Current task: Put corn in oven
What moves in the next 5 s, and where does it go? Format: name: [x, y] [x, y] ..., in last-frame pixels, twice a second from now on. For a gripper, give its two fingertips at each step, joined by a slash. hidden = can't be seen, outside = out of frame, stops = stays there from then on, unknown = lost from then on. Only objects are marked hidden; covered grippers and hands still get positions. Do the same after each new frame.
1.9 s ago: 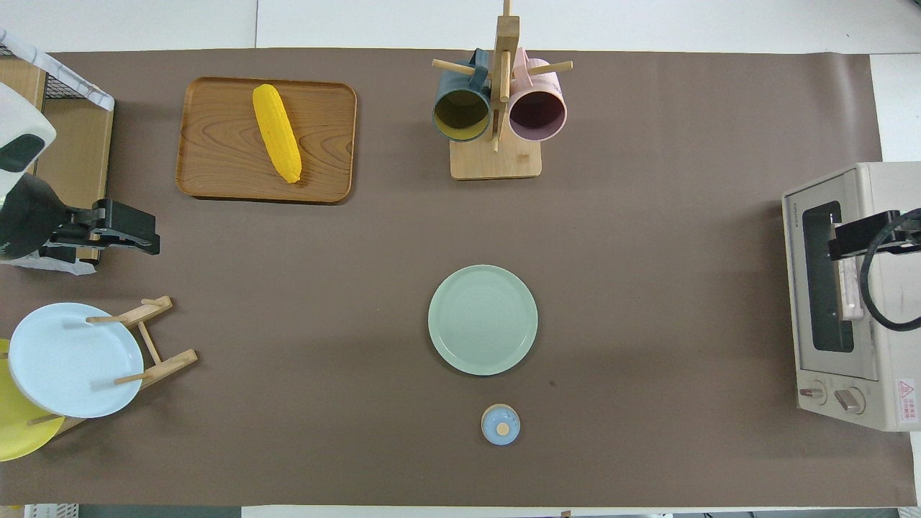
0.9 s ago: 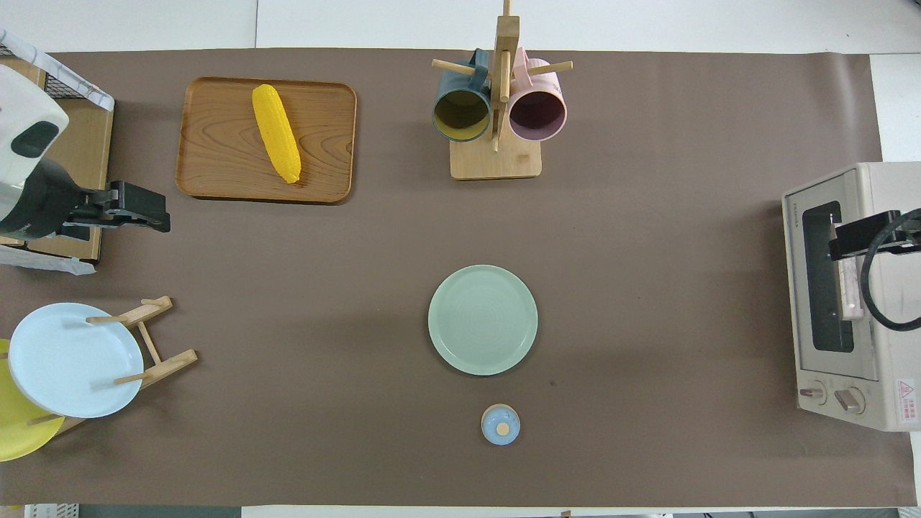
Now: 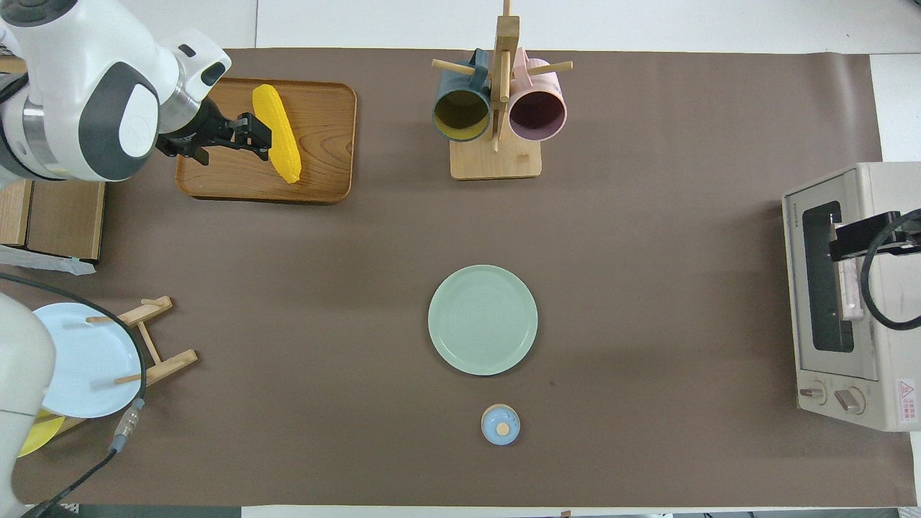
yellow corn cob: [276, 132] [276, 132] [276, 132] [276, 132] [276, 132] [281, 130] [321, 191] [429, 292] [468, 316] [479, 319] [479, 319]
toaster oven door: [829, 273] [829, 273] [829, 273] [829, 273] [829, 273] [829, 273] [829, 273] [827, 273] [816, 274] [800, 275] [776, 277]
robot's left gripper: [266, 134]/[212, 139] [271, 115]/[219, 126] [294, 113]/[247, 130] [292, 116]/[246, 135] [290, 118]/[258, 133] [287, 116]/[262, 129] [326, 164]/[296, 179] [451, 281]/[421, 294] [487, 307]/[459, 313] [492, 304]/[463, 309] [503, 301]/[452, 309]
robot's right gripper: outside/[838, 253] [874, 252]/[842, 256] [862, 258]/[861, 258] [858, 268]/[858, 267] [854, 272]/[853, 272] [856, 276]/[855, 276] [861, 280]/[861, 280] [855, 283]/[855, 283] [841, 283]/[840, 283] [803, 282]/[803, 282] [720, 276]/[720, 276]

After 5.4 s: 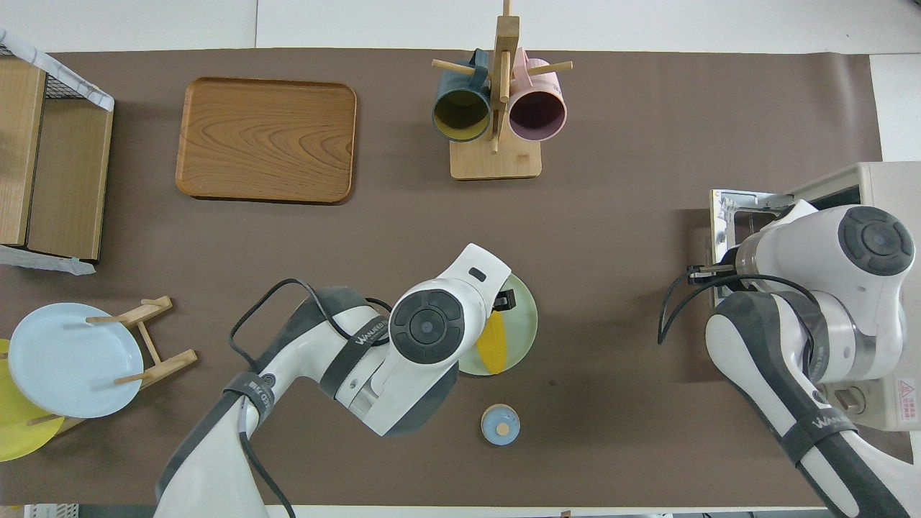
yellow corn cob: [479, 319] [479, 319] [479, 319] [479, 319] [479, 319] [479, 319] [479, 319] [481, 319] [500, 316] [551, 301] [689, 270]
pale green plate: [482, 319] [482, 319] [482, 319] [482, 319] [482, 319] [482, 319] [482, 319] [483, 319] [500, 317] [547, 301] [678, 271]
robot's left gripper: [475, 285]/[422, 298] [329, 217]/[268, 234] [209, 228]/[138, 242] [182, 274]/[105, 284] [173, 252]/[93, 262] [177, 255]/[99, 262] [173, 255]/[95, 262] [169, 254]/[90, 261] stops
robot's right gripper: [702, 278]/[702, 278] [690, 279]/[690, 279] [666, 281]/[665, 281] [608, 278]/[594, 278] [513, 286]/[483, 286] [423, 312]/[402, 312] [427, 315]/[410, 316] [439, 321]/[424, 322] [444, 321]/[441, 322] [521, 285]/[519, 285] [642, 265]/[641, 265]

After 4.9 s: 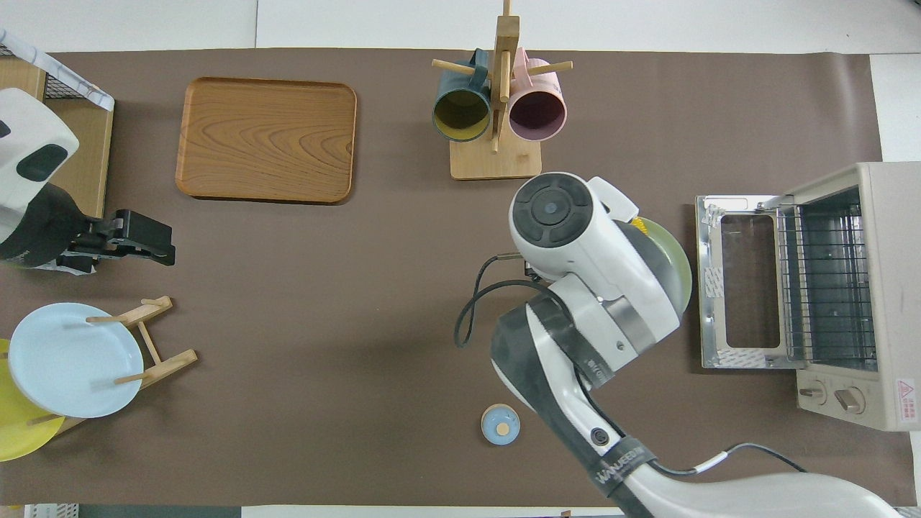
yellow corn cob: [643, 270] [791, 270] [849, 279] hidden hidden hidden hidden hidden [838, 285] stops
pale green plate: [633, 272] [774, 270] hidden hidden hidden hidden hidden hidden hidden [843, 279] [843, 279]
robot's right gripper: [609, 269]/[607, 269] [707, 265]/[705, 265] [762, 274]/[760, 275] [765, 284]/[763, 284] [771, 285]/[769, 285] [776, 286]/[775, 286] [783, 287]/[773, 288] [782, 280]/[773, 281] [725, 268]/[724, 268] [677, 274]/[677, 274] [678, 280]/[677, 280]

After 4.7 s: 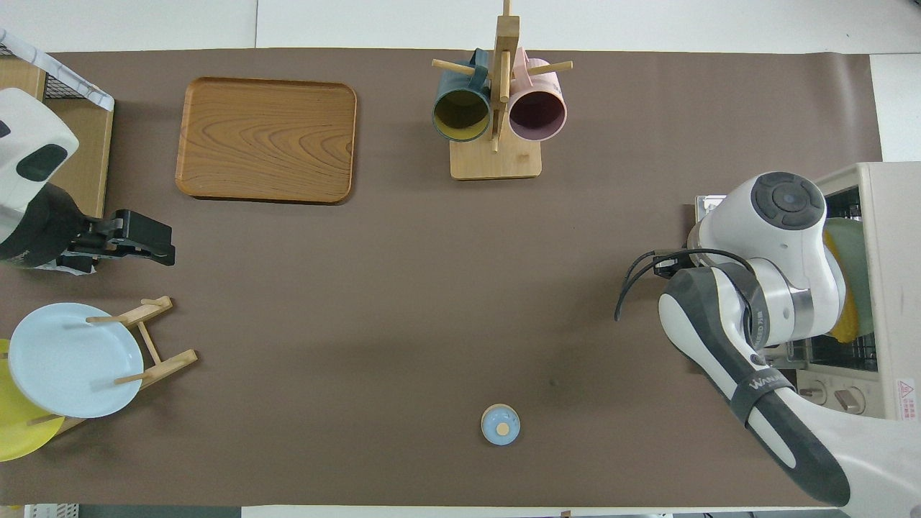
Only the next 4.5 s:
pale green plate: [843, 279] [843, 279] [843, 279] [862, 279] hidden [878, 279] stops
toaster oven door: [748, 282] [748, 282] [748, 282] [766, 278] [811, 275] [829, 273] stops
robot's right gripper: [678, 275]/[677, 275] [685, 281]/[684, 281] [692, 280]/[691, 280] [737, 275]/[737, 275] [847, 271]/[846, 271] [882, 258]/[882, 258] [889, 243]/[861, 248] [915, 226]/[832, 238] [909, 224]/[827, 235] [900, 221]/[818, 233]

